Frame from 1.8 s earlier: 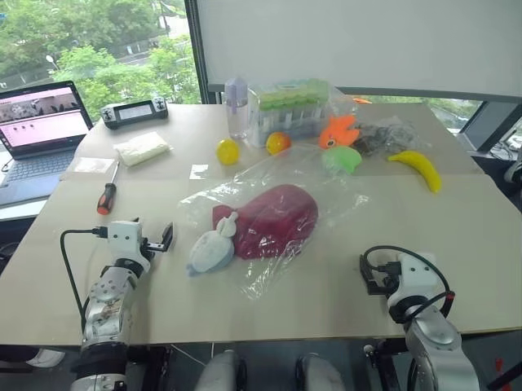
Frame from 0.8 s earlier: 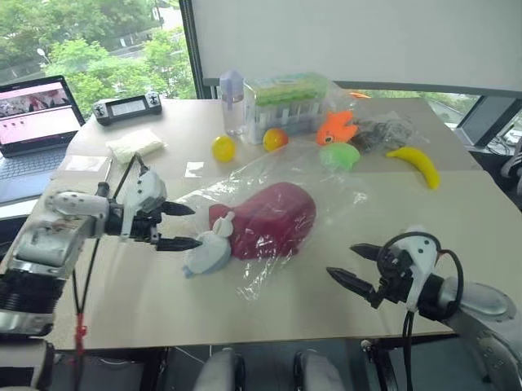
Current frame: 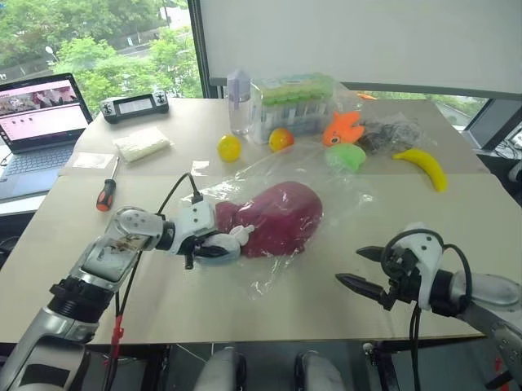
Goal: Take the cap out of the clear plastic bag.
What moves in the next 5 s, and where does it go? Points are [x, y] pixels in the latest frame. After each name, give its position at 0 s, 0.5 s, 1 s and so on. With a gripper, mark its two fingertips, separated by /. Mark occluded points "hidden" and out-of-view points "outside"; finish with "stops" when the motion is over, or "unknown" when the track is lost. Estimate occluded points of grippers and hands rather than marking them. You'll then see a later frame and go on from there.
dark red baseball cap: [272, 220] [279, 214] [278, 214] [279, 214] [276, 214] [275, 214] [272, 212] [263, 208] [254, 204] [241, 198] [245, 237]
clear plastic bag: [280, 209] [282, 207] [281, 207] [282, 207] [279, 207] [278, 207] [276, 205] [270, 203] [262, 200] [253, 197] [255, 239]
blue-gray and white plush toy: [220, 247] [229, 196] [130, 169] [126, 169] hidden [120, 169] [117, 170] [111, 171] [106, 173] [108, 176] [106, 172]
yellow toy pear: [229, 147] [232, 146] [231, 145] [233, 145] [229, 145] [228, 146] [227, 146] [221, 147] stops
green toy with a face: [346, 157] [351, 157] [350, 156] [351, 156] [347, 155] [346, 155] [344, 155] [338, 154] stops
left gripper: [225, 234]/[229, 253] [232, 189]/[237, 194] [130, 159]/[144, 162] [121, 117]/[155, 118] [166, 127]/[187, 152] [205, 172]/[205, 209] [207, 189]/[204, 223] [203, 187]/[203, 219] [199, 183]/[203, 214] [198, 182]/[203, 215] [208, 184]/[214, 216]
right gripper: [335, 275]/[356, 252] [338, 268]/[360, 244] [347, 247]/[376, 228] [354, 235]/[386, 217] [350, 237]/[381, 219] [345, 239]/[375, 221] [329, 232]/[353, 218] [302, 222]/[316, 214] [277, 211]/[281, 207] [271, 220]/[273, 217] [303, 265]/[305, 261]

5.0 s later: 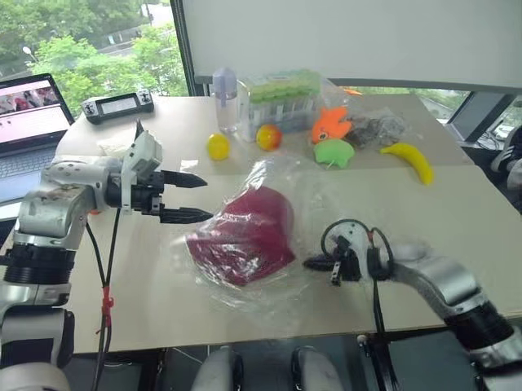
dark red baseball cap: [245, 237] [321, 213] [321, 211] [324, 212] [303, 208] [273, 193] [261, 189] [261, 190] [261, 189] [265, 190] [266, 191]
clear plastic bag: [255, 239] [316, 194] [318, 193] [324, 194] [301, 186] [279, 176] stops
yellow toy pear: [218, 147] [214, 144] [217, 144] [221, 144] [209, 147] [205, 148] [192, 143] [184, 134] [189, 127] stops
green toy with a face: [334, 153] [336, 131] [338, 131] [343, 131] [320, 129] [332, 136] [336, 139] stops
left gripper: [208, 184]/[214, 216] [218, 192]/[223, 223] [224, 192]/[229, 223] [233, 192]/[239, 224] [252, 190]/[256, 222] [249, 192]/[253, 225] [268, 201]/[268, 241] [278, 216]/[275, 262] [271, 228]/[268, 275] [285, 218]/[286, 272] [295, 214]/[299, 272]
right gripper: [303, 265]/[305, 261] [344, 193]/[347, 189] [371, 193]/[375, 190] [415, 205]/[419, 203] [367, 229]/[371, 225] [309, 227]/[313, 221] [301, 232]/[316, 215] [313, 244]/[337, 220] [310, 234]/[335, 212] [305, 210]/[327, 194] [306, 203]/[317, 196]

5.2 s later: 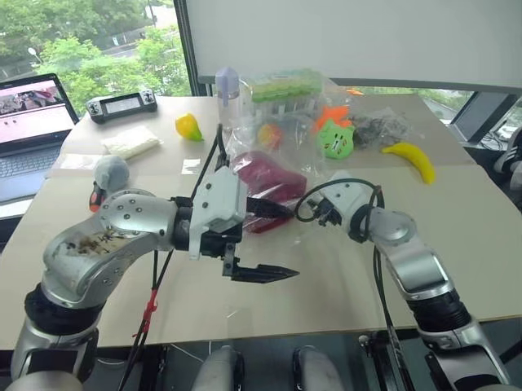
dark red baseball cap: [266, 191] [268, 189] [275, 186] [266, 192] [267, 194] [268, 195] [273, 203] [272, 204] [269, 202] stops
left gripper: [295, 214]/[300, 273] [297, 226]/[310, 275] [290, 228]/[303, 270] [283, 190]/[313, 235] [272, 195]/[288, 234] [275, 196]/[290, 229] [269, 204]/[277, 221] [273, 196]/[292, 231] [296, 213]/[305, 251] [285, 202]/[297, 235] [286, 204]/[296, 242]
right gripper: [308, 204]/[312, 201] [306, 196]/[309, 192] [303, 146]/[307, 143] [295, 185]/[299, 181] [298, 188]/[301, 184] stops

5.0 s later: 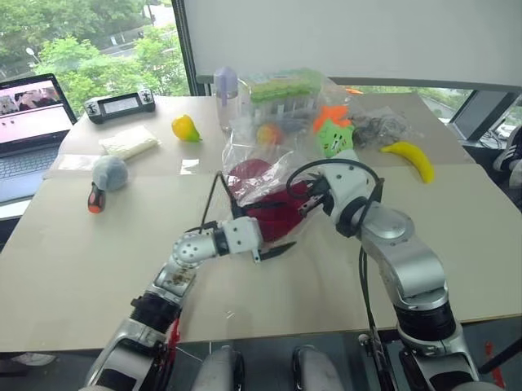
dark red baseball cap: [268, 200] [271, 200] [268, 193] [268, 196] [270, 209] [271, 222] [276, 124] [219, 37] [210, 154] stops
left gripper: [286, 204]/[296, 242] [284, 207]/[295, 242] [276, 208]/[285, 226] [270, 205]/[276, 212] [263, 190]/[272, 200] [255, 175]/[267, 189] [225, 36]/[229, 43] [204, 11]/[206, 20] [200, 178]/[204, 182] [210, 175]/[216, 185] [219, 171]/[228, 188]
right gripper: [302, 187]/[305, 182] [302, 187]/[305, 182] [302, 187]/[306, 183] [302, 187]/[305, 183] [299, 187]/[302, 183] [296, 187]/[300, 183] [295, 187]/[299, 182] [294, 186]/[298, 182] [295, 186]/[299, 182] [303, 197]/[314, 186] [312, 208]/[329, 190]

